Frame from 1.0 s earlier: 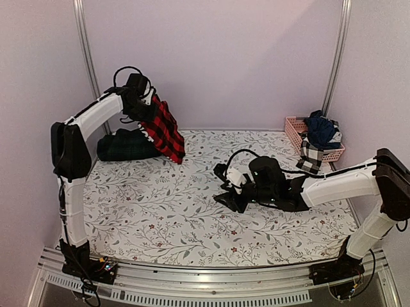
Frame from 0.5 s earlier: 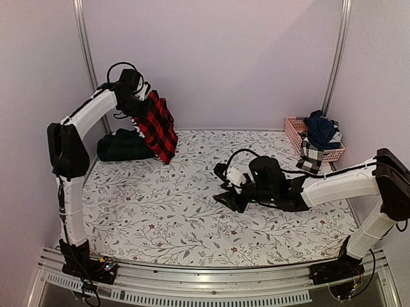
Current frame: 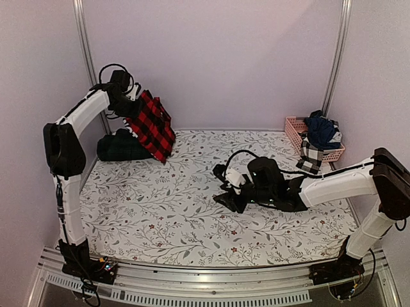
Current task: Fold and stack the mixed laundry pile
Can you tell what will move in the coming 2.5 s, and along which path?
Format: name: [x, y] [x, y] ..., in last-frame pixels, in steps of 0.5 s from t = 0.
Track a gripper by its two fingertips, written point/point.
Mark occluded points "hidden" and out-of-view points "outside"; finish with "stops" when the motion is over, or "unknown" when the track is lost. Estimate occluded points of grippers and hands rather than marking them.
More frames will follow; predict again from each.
red and black plaid shirt: [151, 127] [139, 133] [134, 137] stops
robot's left gripper: [137, 114]/[137, 115] [117, 127]/[118, 127] [107, 140]/[116, 140] [94, 136]/[114, 136] [94, 92]/[115, 86] [162, 141]/[184, 144]
robot's right gripper: [214, 199]/[221, 188] [213, 198]/[220, 188] [212, 198]/[220, 185] [223, 178]/[237, 164] [262, 137]/[283, 130] [271, 149]/[289, 146]

